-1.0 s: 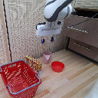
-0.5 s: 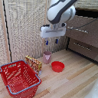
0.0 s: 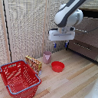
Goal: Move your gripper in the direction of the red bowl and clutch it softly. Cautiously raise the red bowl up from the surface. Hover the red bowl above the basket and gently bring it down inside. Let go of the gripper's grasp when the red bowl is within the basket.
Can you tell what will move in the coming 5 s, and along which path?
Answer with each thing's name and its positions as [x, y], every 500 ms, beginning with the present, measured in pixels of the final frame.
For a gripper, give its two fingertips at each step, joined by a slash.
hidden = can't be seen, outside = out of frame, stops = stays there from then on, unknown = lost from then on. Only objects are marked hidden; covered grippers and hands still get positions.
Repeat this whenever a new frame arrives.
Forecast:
red bowl: [58, 67] [58, 67] [58, 67] [58, 67] [59, 67] [60, 67] [60, 64] [60, 56] [55, 53] [50, 49] [42, 49]
gripper: [65, 46]/[57, 47] [69, 53]/[60, 54] [71, 62]/[62, 62] [73, 69]/[64, 69] [70, 70]/[66, 70] [68, 69]/[68, 69] [69, 64]/[69, 64] [68, 56]/[68, 56] [65, 49]/[65, 49] [59, 48]/[59, 48] [50, 49]/[50, 49]

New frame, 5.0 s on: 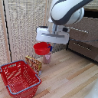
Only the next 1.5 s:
red bowl: [42, 49] [31, 50] [20, 55] [16, 70]
gripper: [50, 49]/[50, 49] [40, 51]/[40, 51] [29, 55]/[29, 55] [24, 69]/[24, 69]

